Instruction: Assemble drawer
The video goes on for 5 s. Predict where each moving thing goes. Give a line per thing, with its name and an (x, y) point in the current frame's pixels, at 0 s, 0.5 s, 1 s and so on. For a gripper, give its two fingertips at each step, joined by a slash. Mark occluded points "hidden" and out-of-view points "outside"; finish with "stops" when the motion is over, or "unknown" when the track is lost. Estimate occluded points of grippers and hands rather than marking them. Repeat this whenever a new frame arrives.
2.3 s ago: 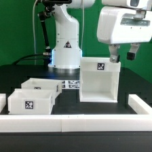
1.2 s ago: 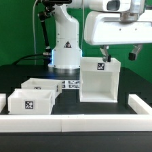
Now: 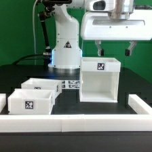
white drawer housing: (100, 80) (99, 80) (98, 80) (97, 80) (97, 81) (99, 85) (102, 89) (104, 90) (107, 91) (109, 91) (111, 91)
gripper: (104, 55)/(126, 55) (103, 62)/(124, 62) (108, 66)/(120, 65) (113, 66)/(114, 66) (113, 66)/(114, 66) (117, 70)/(118, 70) (125, 75)/(126, 75) (129, 76)/(130, 76) (131, 77)/(132, 77) (130, 79)/(132, 79) (131, 78)/(132, 78)

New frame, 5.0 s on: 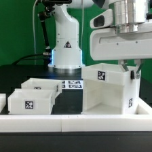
white drawer housing: (111, 91) (115, 91) (121, 92) (127, 93) stops
gripper: (131, 78)/(132, 78) (128, 80)/(130, 80) (128, 81)/(129, 81) (131, 83)/(132, 84) (129, 82)/(136, 85) (123, 66)/(142, 67) (123, 61)/(144, 61) (102, 63)/(132, 60) (90, 64)/(119, 60) (53, 73)/(80, 70) (52, 75)/(79, 73)

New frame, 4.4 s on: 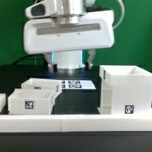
white drawer with knob: (31, 102) (31, 102) (31, 102) (31, 102) (31, 102) (31, 102) (32, 102) (34, 102) (37, 101) (42, 100) (49, 101)
gripper: (58, 71)/(85, 69) (52, 74)/(79, 72) (46, 85)/(71, 85) (41, 91)/(66, 91) (35, 98)/(59, 98) (39, 104)/(63, 103) (48, 104)/(59, 104) (53, 104)/(55, 104) (54, 103)/(55, 103) (58, 101)/(60, 100) (60, 101)/(61, 101)

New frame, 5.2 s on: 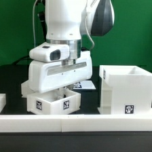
white drawer with knob: (54, 102) (59, 103) (64, 104) (71, 105) (79, 107) (88, 108) (91, 108) stops
gripper: (63, 100)/(64, 100) (62, 101)/(62, 100) (63, 101)/(64, 100) (73, 101)/(73, 101) (75, 102)/(75, 102) (81, 104)/(81, 104) (81, 105)/(81, 105) (82, 105)/(82, 105) (81, 105)/(81, 104) (81, 105)/(81, 104) (80, 105)/(80, 104)

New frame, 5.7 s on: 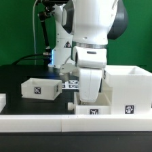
white drawer with knob: (93, 108) (93, 108) (94, 108) (94, 108) (94, 108) (94, 108) (94, 108) (95, 108) (97, 108) (100, 108) (102, 108)
gripper: (83, 105)/(82, 104) (85, 105)/(84, 104) (84, 105)/(83, 102) (84, 97)/(82, 89) (71, 99)/(69, 88) (63, 101)/(62, 90) (62, 108)/(62, 96) (68, 114)/(67, 102) (76, 115)/(74, 103) (77, 114)/(77, 104) (82, 115)/(78, 105)

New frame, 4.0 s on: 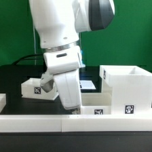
white drawer with knob: (97, 108) (100, 108) (102, 108) (105, 108) (114, 107) (123, 107) stops
gripper: (76, 115)/(74, 103) (77, 114)/(77, 104) (82, 115)/(78, 105) (86, 115)/(82, 105) (101, 114)/(95, 103) (80, 115)/(77, 104) (58, 101)/(61, 94) (50, 89)/(55, 84) (47, 90)/(57, 84) (40, 87)/(59, 83) (39, 85)/(61, 81)

